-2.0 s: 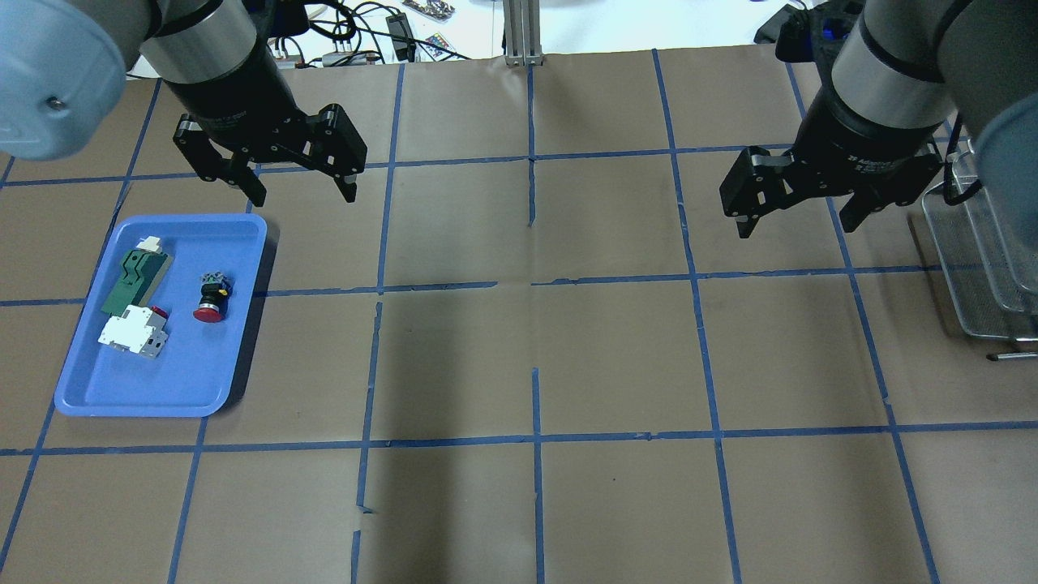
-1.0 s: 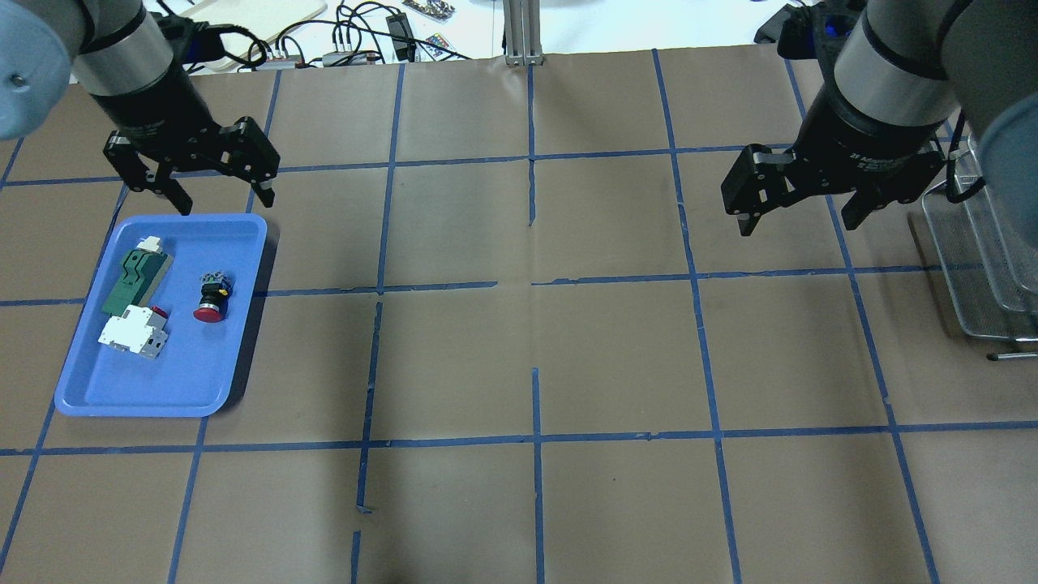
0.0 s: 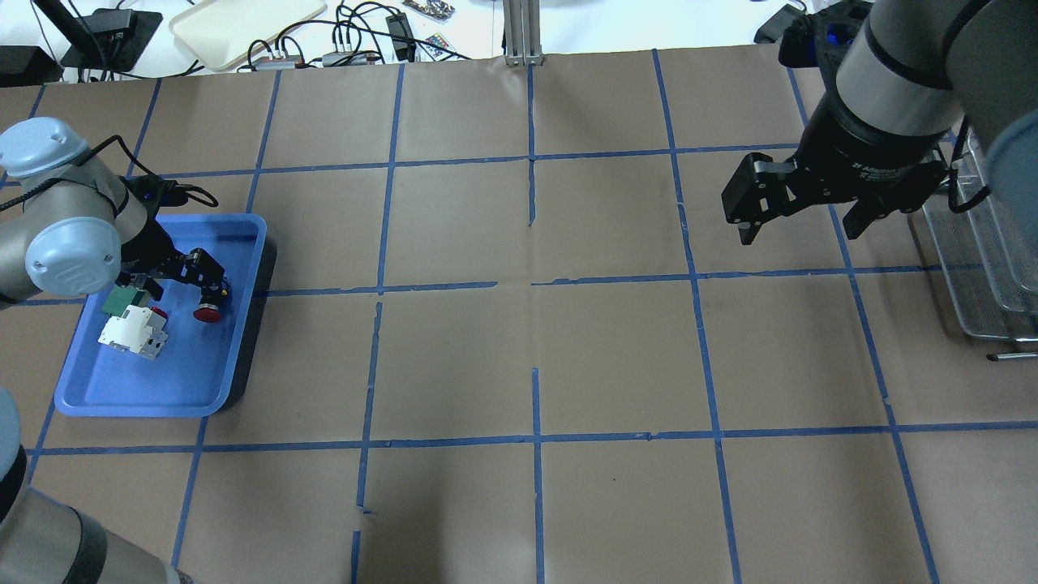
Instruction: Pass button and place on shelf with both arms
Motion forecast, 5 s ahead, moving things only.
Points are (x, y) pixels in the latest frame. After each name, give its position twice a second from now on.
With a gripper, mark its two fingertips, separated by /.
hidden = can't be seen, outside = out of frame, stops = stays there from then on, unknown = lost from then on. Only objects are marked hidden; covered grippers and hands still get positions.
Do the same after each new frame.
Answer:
red-capped push button: (212, 297) (212, 297) (212, 297) (210, 295) (242, 269) (293, 231) (344, 192) (451, 172) (560, 156) (603, 146) (619, 142)
robot's left gripper: (164, 296)/(218, 295) (173, 312)/(226, 310) (184, 314)/(234, 311) (197, 314)/(222, 313) (191, 284)/(213, 288) (224, 228)/(232, 246) (320, 183)/(313, 207) (451, 167)/(448, 194) (540, 155)/(542, 184) (581, 146)/(586, 176) (596, 142)/(601, 173)
robot's right gripper: (749, 236)/(846, 231) (750, 238)/(847, 233) (751, 239)/(848, 234) (753, 239)/(850, 234) (752, 241)/(849, 237) (756, 246)/(852, 243) (767, 225)/(860, 233) (708, 189)/(784, 230) (674, 142)/(731, 205) (676, 94)/(711, 172) (660, 77)/(682, 156)

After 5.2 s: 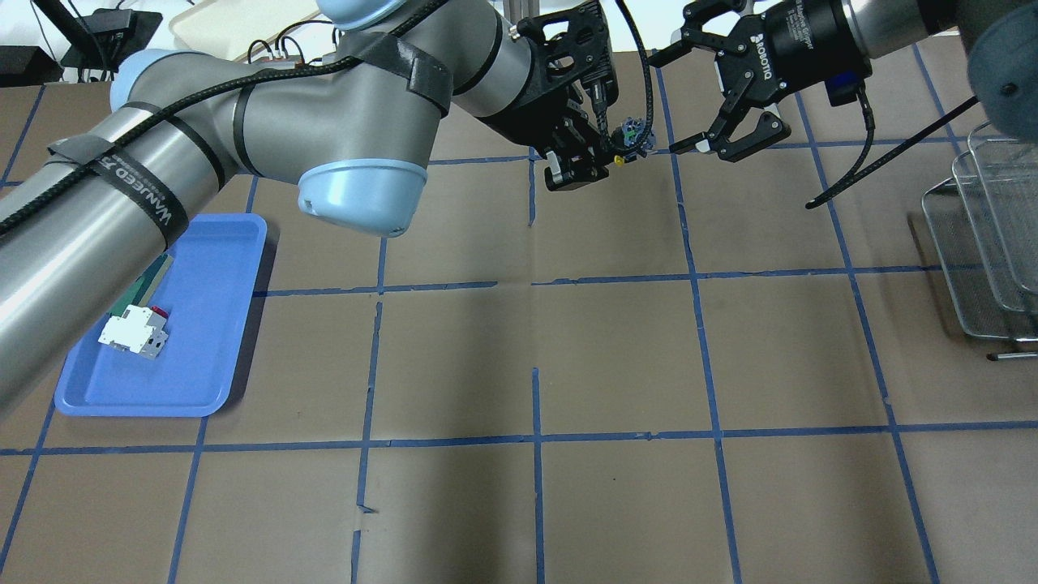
red-capped push button: (621, 141) (621, 141) (621, 141) (621, 141) (620, 140) (617, 135) (616, 133) (615, 133) (656, 138) (761, 151) (866, 163)
robot's left gripper: (597, 144)/(602, 175) (597, 145)/(602, 176) (597, 145)/(602, 176) (597, 145)/(603, 176) (597, 146)/(603, 177) (596, 146)/(602, 177) (596, 145)/(602, 175) (590, 133)/(599, 178) (569, 114)/(583, 182) (479, 120)/(498, 182) (388, 136)/(414, 193)
robot's right gripper: (655, 69)/(674, 149) (649, 78)/(665, 154) (643, 85)/(658, 159) (625, 94)/(640, 167) (624, 100)/(639, 168) (620, 117)/(628, 157) (620, 120)/(627, 153) (621, 118)/(628, 151) (630, 117)/(638, 150) (686, 136)/(702, 166) (814, 153)/(845, 171)

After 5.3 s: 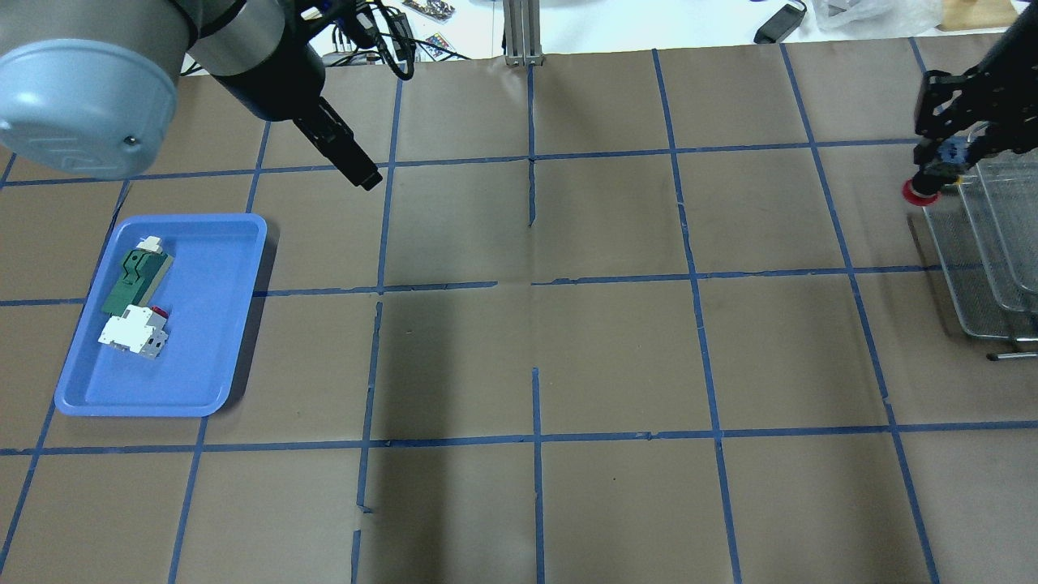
red-capped push button: (937, 172) hidden hidden hidden (1036, 221) (1035, 224) (1035, 224) (1035, 224) (1035, 224) hidden hidden
robot's left gripper: (334, 132)/(375, 182) (280, 112)/(342, 144) (248, 124)/(324, 140) (237, 137)/(316, 146) (230, 145)/(313, 141) stops
robot's right gripper: (925, 156)/(963, 164) outside outside outside outside outside outside (936, 163)/(1035, 163) (768, 211)/(866, 209) (747, 252)/(846, 252) (735, 254)/(832, 257)

